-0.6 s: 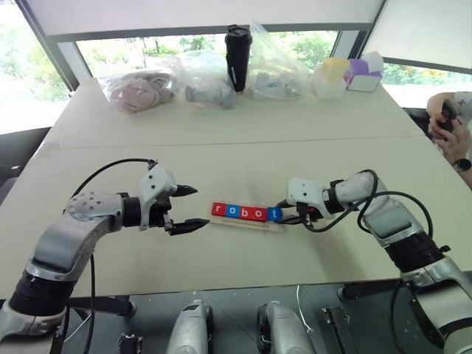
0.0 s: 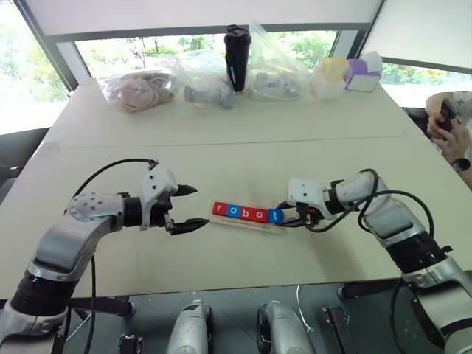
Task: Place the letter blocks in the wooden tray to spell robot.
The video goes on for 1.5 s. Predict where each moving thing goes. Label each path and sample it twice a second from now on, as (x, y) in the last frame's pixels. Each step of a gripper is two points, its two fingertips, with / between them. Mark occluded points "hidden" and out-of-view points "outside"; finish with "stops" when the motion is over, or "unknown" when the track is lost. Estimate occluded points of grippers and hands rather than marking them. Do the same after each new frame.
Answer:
red letter r block: (220, 209) (226, 202) stops
blue letter t block: (275, 216) (277, 223) (278, 222) (274, 226)
right gripper: (275, 209)/(275, 224) (274, 186)/(271, 215) (282, 178)/(276, 207) (282, 190)/(277, 219)

